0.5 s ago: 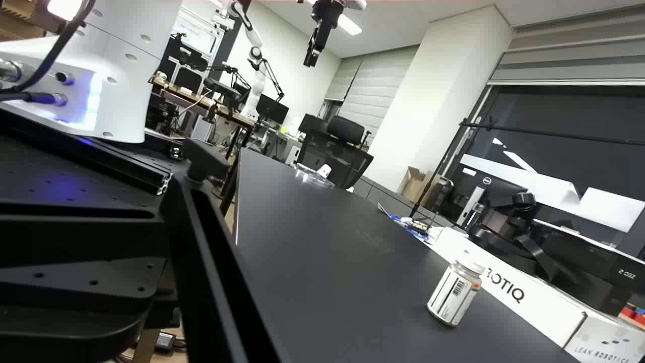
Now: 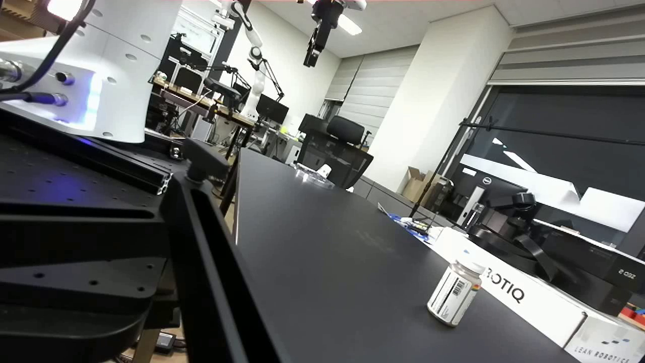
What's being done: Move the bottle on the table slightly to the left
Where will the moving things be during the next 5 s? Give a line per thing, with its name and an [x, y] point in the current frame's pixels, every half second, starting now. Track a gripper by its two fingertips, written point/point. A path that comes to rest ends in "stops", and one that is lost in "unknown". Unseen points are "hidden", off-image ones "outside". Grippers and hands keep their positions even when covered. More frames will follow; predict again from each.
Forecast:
gripper: [312, 66]/[308, 67] [328, 70]/[323, 71] [394, 79]/[391, 85] [452, 86]/[457, 94] [523, 77]/[539, 88] [541, 102]/[567, 112] [541, 100]/[567, 109] [535, 148]/[563, 154] [515, 223]/[545, 225] [483, 256]/[514, 259] [460, 275]/[491, 281]

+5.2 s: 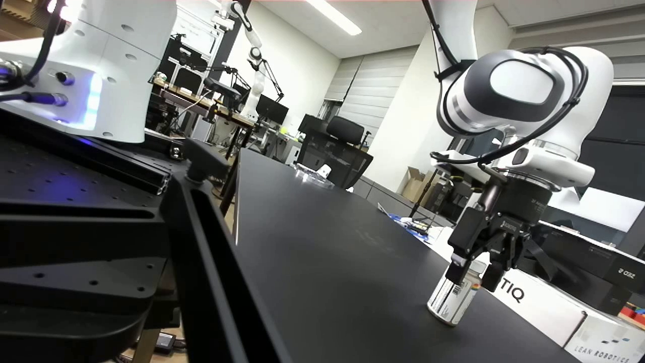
white pill bottle: [456, 291] [456, 291] [456, 291] [456, 291] [455, 278] [436, 244] [384, 202] [324, 173] [305, 180] [303, 196] [299, 206]
gripper: [455, 282]/[486, 288] [452, 289]/[483, 294] [460, 285]/[490, 289] [447, 292]/[473, 296] [446, 286]/[462, 288] [440, 247]/[453, 251] [378, 205]/[390, 212] [312, 169]/[327, 178] [298, 180]/[317, 187] [290, 204]/[310, 209] [286, 214]/[306, 219]

